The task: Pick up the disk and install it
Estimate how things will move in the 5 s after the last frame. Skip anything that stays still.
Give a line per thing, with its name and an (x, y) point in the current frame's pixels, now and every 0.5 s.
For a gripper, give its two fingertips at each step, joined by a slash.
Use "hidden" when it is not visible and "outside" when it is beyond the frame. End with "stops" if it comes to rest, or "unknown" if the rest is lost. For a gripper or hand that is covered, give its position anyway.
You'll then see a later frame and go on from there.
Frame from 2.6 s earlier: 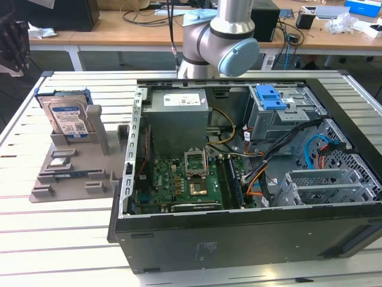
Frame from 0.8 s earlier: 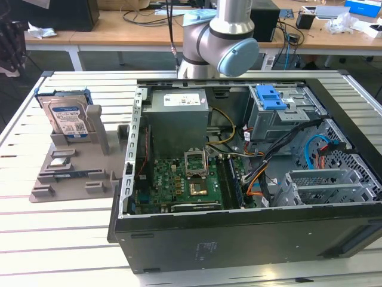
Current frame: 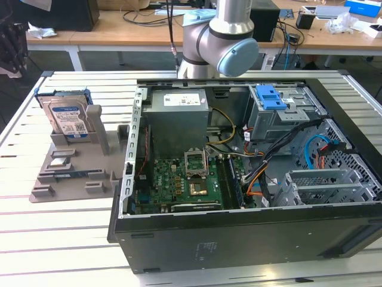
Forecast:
black two-finger gripper: (23, 85)/(27, 80) (28, 84)/(32, 79) (31, 85)/(36, 79) (34, 86)/(38, 80) (34, 87)/(39, 81) (34, 89)/(40, 80) (39, 90)/(45, 80) (44, 92)/(50, 83) (47, 98)/(53, 88) (50, 103)/(56, 92) (52, 107)/(59, 96)

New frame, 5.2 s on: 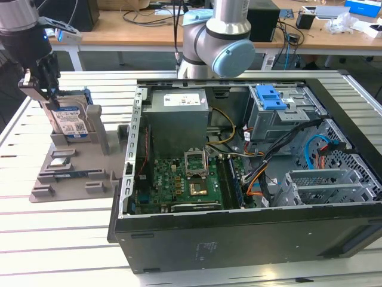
hard disk in blue caddy: (70, 116) (70, 116) (70, 116) (70, 116) (70, 116) (70, 116) (70, 116) (68, 111) (66, 106) (63, 100) (61, 97)
black two-finger gripper: (53, 109)/(60, 97) (54, 111)/(60, 100) (55, 112)/(60, 102) (55, 112)/(60, 103) (55, 112)/(60, 103) (55, 112)/(60, 103) (55, 112)/(60, 103) (53, 107)/(57, 99) (50, 102)/(55, 94) (47, 95)/(51, 87) (44, 90)/(49, 82)

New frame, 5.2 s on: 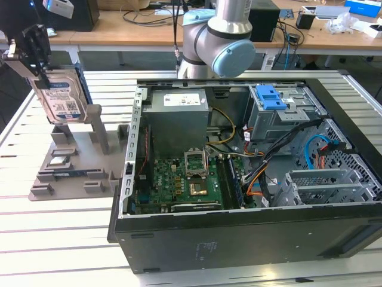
hard disk in blue caddy: (60, 95) (58, 88) (55, 82) (53, 76) (51, 71) (50, 66) (48, 63) (46, 59) (44, 53) (42, 47) (40, 42)
black two-finger gripper: (43, 88)/(48, 80) (40, 81)/(44, 73) (36, 74)/(41, 66) (33, 68)/(38, 60) (30, 62)/(36, 54) (28, 57)/(33, 49) (26, 54)/(31, 46) (24, 49)/(29, 42) (21, 42)/(26, 35) (17, 36)/(23, 28) (15, 30)/(20, 23)

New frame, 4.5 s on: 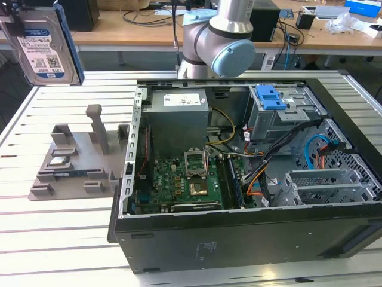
hard disk in blue caddy: (42, 47) (40, 42) (37, 36) (36, 31) (34, 27) (31, 22) (29, 17) (28, 15) (28, 14) (29, 14) (37, 14)
black two-finger gripper: (17, 36)/(23, 28) (15, 30)/(20, 23) (11, 23)/(17, 16) (9, 18)/(14, 11) (7, 13)/(12, 6) (5, 8)/(10, 2) (2, 2)/(7, 0) outside outside outside outside

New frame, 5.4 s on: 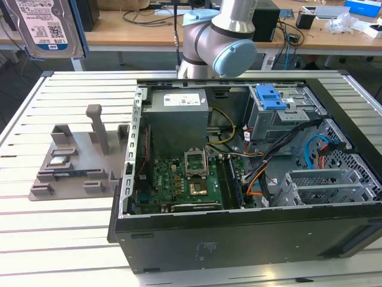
hard disk in blue caddy: (43, 14) (51, 14) (58, 14) (63, 14) (68, 14) (73, 14) (78, 14) (89, 14) (99, 14) (109, 14) (119, 14)

